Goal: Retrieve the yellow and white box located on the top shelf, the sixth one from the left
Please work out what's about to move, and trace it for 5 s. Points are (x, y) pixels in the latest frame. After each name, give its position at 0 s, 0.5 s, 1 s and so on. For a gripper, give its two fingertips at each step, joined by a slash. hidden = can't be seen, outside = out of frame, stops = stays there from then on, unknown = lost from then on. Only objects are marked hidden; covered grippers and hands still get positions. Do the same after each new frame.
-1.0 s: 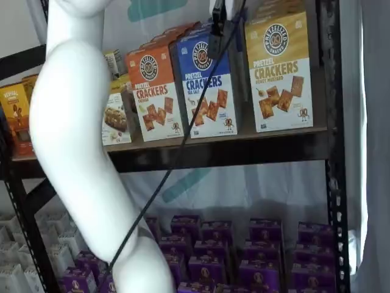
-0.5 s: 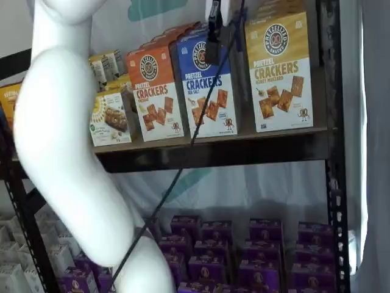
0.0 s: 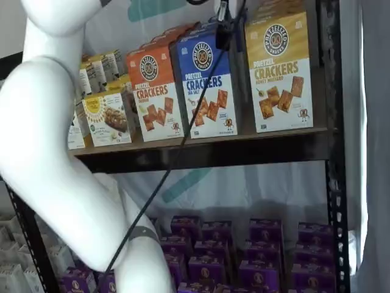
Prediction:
gripper: (224, 46)/(233, 14) (244, 38)/(250, 2) (257, 40)/(260, 6) (260, 41)/(262, 11) (264, 42)/(265, 16) (268, 42)/(269, 18) (271, 44)/(271, 25) (271, 46)/(272, 29) stops

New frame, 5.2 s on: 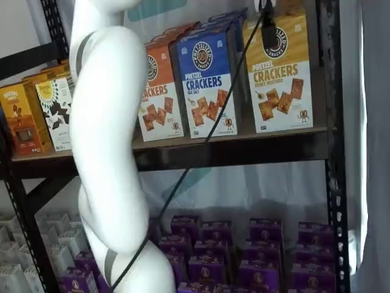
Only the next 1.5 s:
yellow and white pretzel cracker box: (278, 75) (276, 73) (273, 68) (268, 71)
gripper: (270, 44)/(271, 32) (268, 43)/(269, 32) (265, 36)/(266, 23) (257, 37)/(259, 24)

